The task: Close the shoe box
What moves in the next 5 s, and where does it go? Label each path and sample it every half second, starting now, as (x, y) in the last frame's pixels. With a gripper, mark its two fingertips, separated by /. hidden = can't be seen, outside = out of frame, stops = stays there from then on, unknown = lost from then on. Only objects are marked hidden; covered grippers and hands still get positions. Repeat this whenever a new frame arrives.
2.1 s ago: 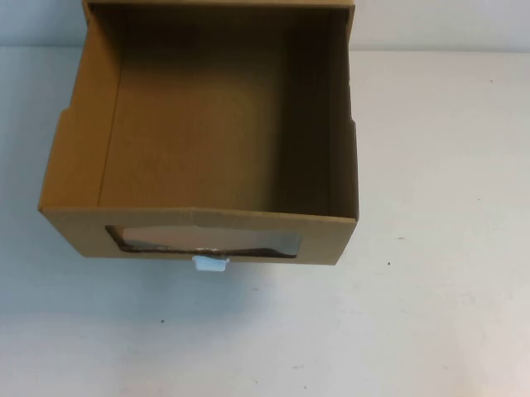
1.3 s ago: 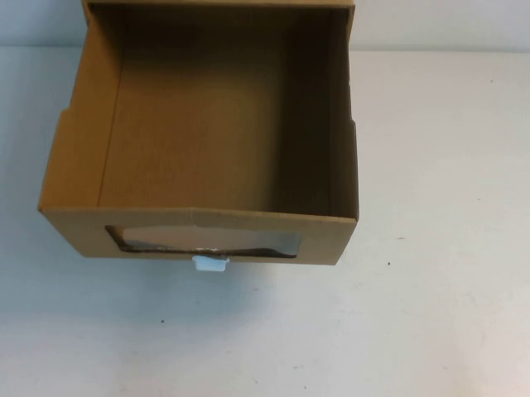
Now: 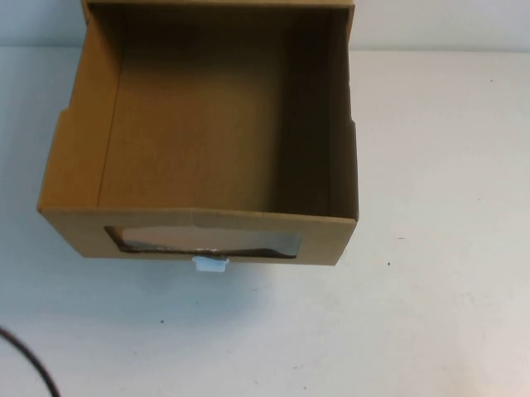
brown cardboard shoe box drawer: (204, 135) (204, 135) (204, 135) (204, 135) (204, 135) (204, 135) (204, 135) (204, 135) (205, 128) (208, 112) (212, 96)
right gripper: outside outside outside outside outside outside (433, 292)/(437, 320) (288, 267)/(289, 313) (212, 225)/(201, 274) (194, 181)/(188, 217) (175, 137)/(176, 161)

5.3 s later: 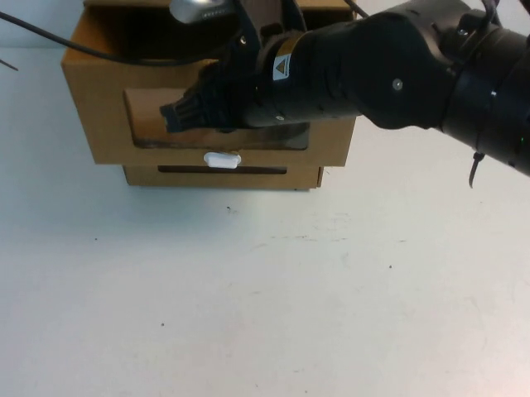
brown cardboard shoe box drawer: (214, 87) (216, 80) (216, 75) (216, 74) (216, 74) (217, 73) (219, 69) (220, 61) (220, 54) stops
right gripper: (164, 110)/(169, 127) (187, 73)/(190, 90) (202, 56)/(205, 73) (193, 61)/(197, 80) (190, 57)/(193, 76) (191, 56)/(193, 74) (191, 50)/(194, 67) (194, 34)/(196, 51) (202, 19)/(203, 39) outside outside

